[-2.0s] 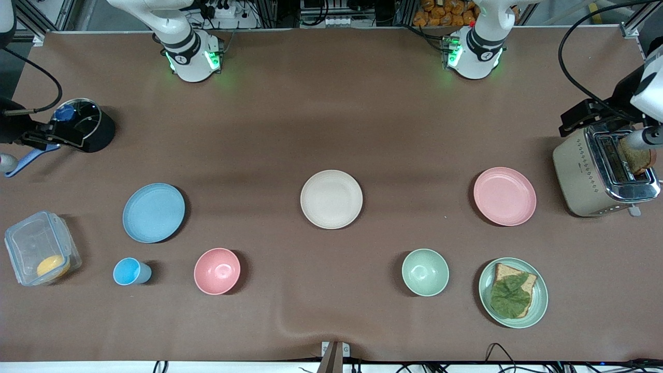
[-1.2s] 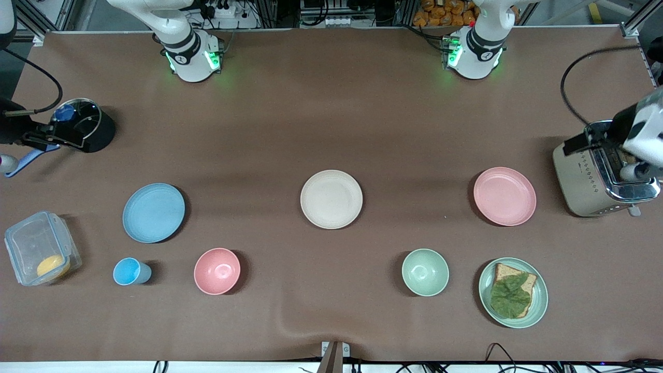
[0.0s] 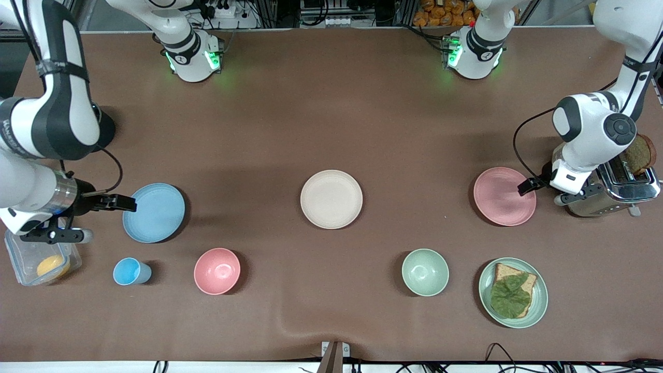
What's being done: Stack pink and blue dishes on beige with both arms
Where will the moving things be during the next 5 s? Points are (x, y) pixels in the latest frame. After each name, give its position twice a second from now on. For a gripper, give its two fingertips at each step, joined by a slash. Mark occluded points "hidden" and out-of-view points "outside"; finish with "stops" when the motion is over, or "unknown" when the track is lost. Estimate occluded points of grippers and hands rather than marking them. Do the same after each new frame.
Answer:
pink plate: (504, 196) (504, 196) (504, 197) (509, 208) (508, 214) (468, 207) (393, 188) (355, 191) (343, 193) (336, 196) (335, 197)
blue plate: (154, 212) (154, 212) (154, 212) (154, 212) (154, 212) (157, 213) (157, 214) (156, 216) (155, 219) (158, 217) (172, 209)
robot's left gripper: (522, 194)/(546, 186) (520, 197)/(542, 189) (523, 197)/(533, 193) (537, 200)/(538, 199) (542, 209)/(543, 208) (502, 203)/(503, 203) (425, 188)/(426, 188) (384, 191)/(385, 191) (371, 194)/(373, 194) (366, 196)/(367, 196) (365, 198)/(366, 198)
robot's right gripper: (99, 207)/(133, 208) (103, 208)/(132, 211) (110, 214)/(136, 215) (118, 215)/(144, 215) (120, 215)/(145, 215) (131, 215)/(137, 215) (132, 215)/(134, 215) (128, 219)/(130, 219) (122, 222)/(124, 221) (126, 218)/(127, 218) (143, 208)/(144, 208)

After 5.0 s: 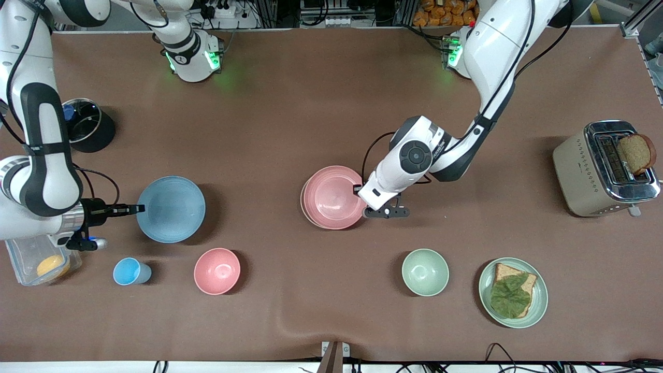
blue plate: (171, 209) (199, 209) (219, 209) (267, 205) (306, 201) (318, 198) (325, 196) (328, 197) stops
robot's left gripper: (365, 197)/(366, 197) (360, 199)/(363, 199) (352, 203)/(374, 201) (408, 229)/(437, 224) (470, 226)/(504, 222) (554, 190)/(595, 187) (577, 153)/(621, 148) (565, 148)/(608, 144) (565, 146)/(608, 141) (564, 131)/(608, 127) (571, 125)/(615, 120)
robot's right gripper: (142, 208)/(143, 208) (171, 206)/(172, 206) (193, 204)/(194, 204) (225, 199)/(226, 200) (279, 188)/(281, 188) (292, 183)/(293, 184) (298, 182)/(299, 182) (305, 180)/(307, 181) (298, 178)/(309, 183) (235, 181)/(260, 191) (146, 194)/(174, 196)

